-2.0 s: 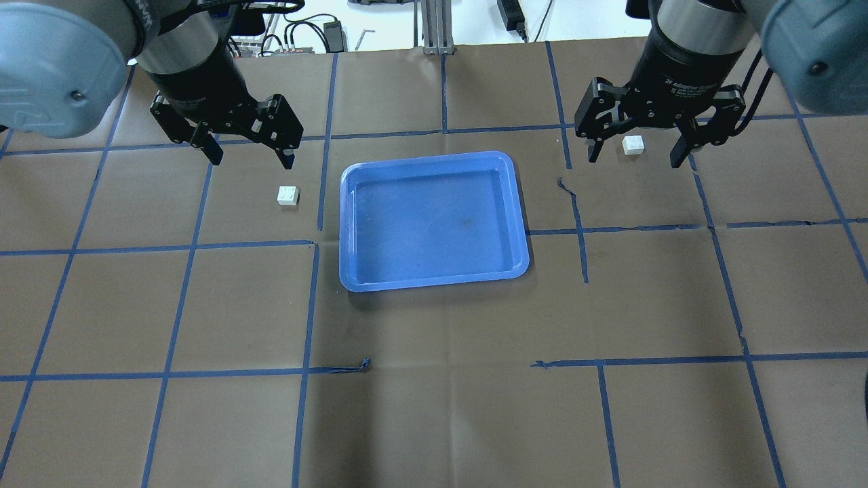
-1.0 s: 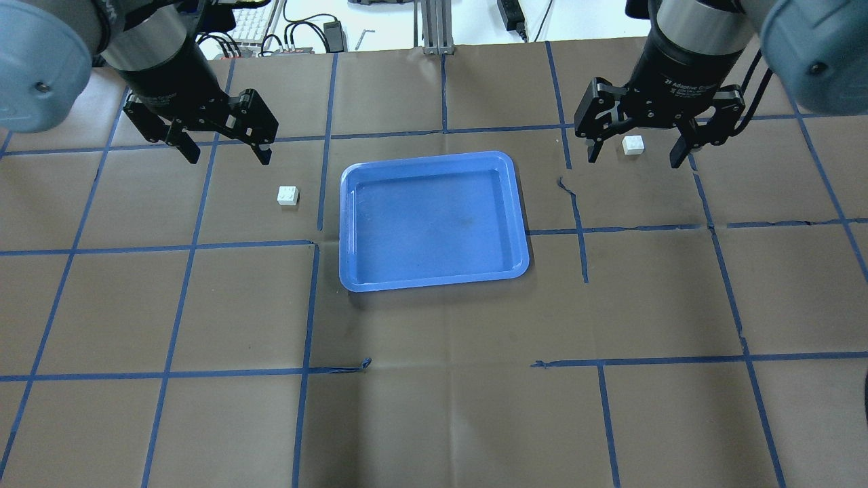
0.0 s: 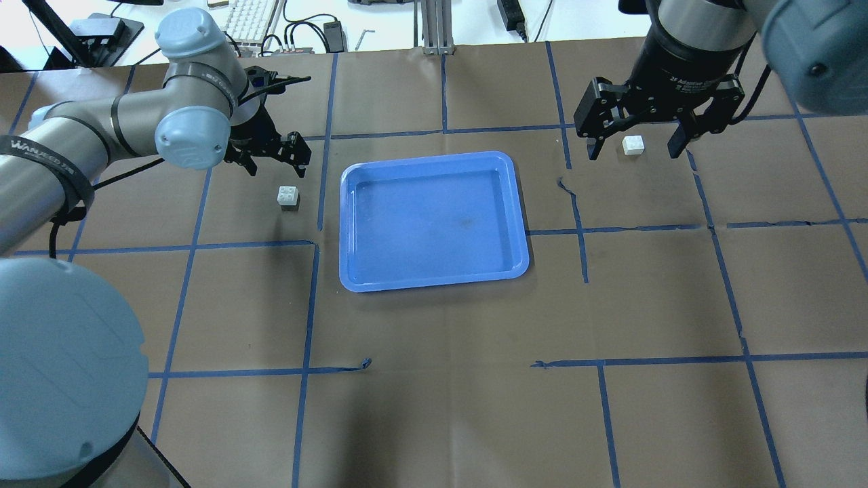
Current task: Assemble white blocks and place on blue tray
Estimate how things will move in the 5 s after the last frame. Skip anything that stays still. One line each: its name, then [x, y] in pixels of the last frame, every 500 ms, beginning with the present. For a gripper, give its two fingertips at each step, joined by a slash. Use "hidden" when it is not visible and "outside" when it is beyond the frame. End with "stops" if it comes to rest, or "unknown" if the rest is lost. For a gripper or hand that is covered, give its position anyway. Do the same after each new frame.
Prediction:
white block: [287, 195] [287, 195] [286, 194] [298, 183] [343, 171] [384, 206] [414, 228] [423, 232] stops
white block: [632, 145] [632, 145] [632, 145] [632, 145] [632, 145] [632, 145] [632, 145] [632, 145] [632, 145] [632, 145] [633, 125]
robot's left gripper: [253, 169]/[298, 170] [268, 190]/[306, 193] [276, 193]/[298, 195] [292, 167]/[308, 172] [356, 174]/[364, 187] [389, 205]/[392, 220] [416, 221]/[417, 236] [421, 217]/[424, 242] [403, 171]/[408, 215] [349, 130]/[361, 179] [295, 135]/[336, 174]
robot's right gripper: [594, 155]/[667, 153] [616, 152]/[675, 126] [690, 154]/[709, 107] [735, 140]/[717, 88] [709, 129]/[692, 83] [674, 136]/[661, 97] [652, 151]/[643, 115] [645, 162]/[636, 127] [642, 159]/[635, 132] [639, 150]/[636, 136] [645, 128]/[641, 113]

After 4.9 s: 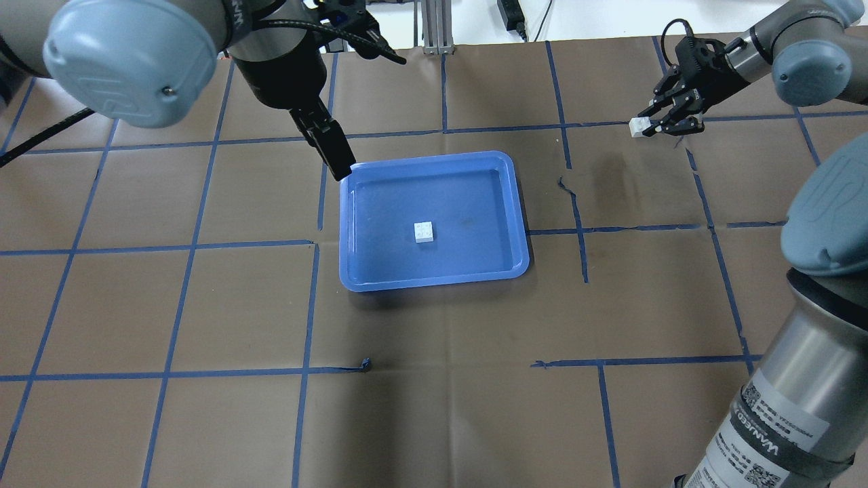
white block: [639, 127] [616, 117] [554, 137] [490, 159] [456, 194] [449, 214] [447, 220] [444, 225] [440, 231] stops
robot's left gripper: [309, 130]/[343, 174] [246, 152]/[303, 173] [194, 160]/[263, 161] [186, 161]/[257, 154] stops
robot's right gripper: [644, 134]/[641, 120] [622, 124]/[618, 108] [557, 143]/[553, 127] [480, 168]/[479, 152] [452, 208]/[453, 192] [451, 225]/[452, 208] [444, 232]/[445, 215] [447, 235]/[448, 218] [442, 239]/[443, 223] stops

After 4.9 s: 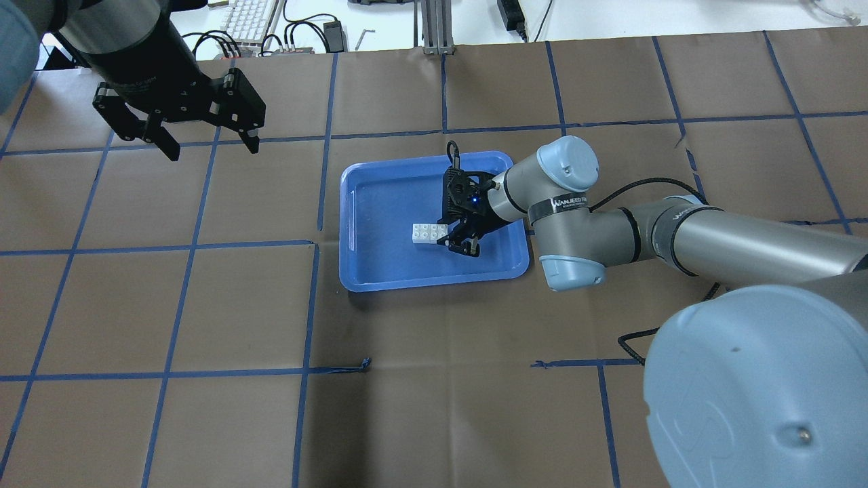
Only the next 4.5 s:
robot's right gripper: [442, 243]/[442, 226] [442, 243]/[442, 226] [442, 243]/[442, 226] [441, 245]/[442, 221] [441, 243]/[441, 220] [440, 240]/[441, 209] [444, 218]/[452, 175] [478, 201]/[498, 160] [542, 169]/[579, 138] [613, 157]/[674, 144]

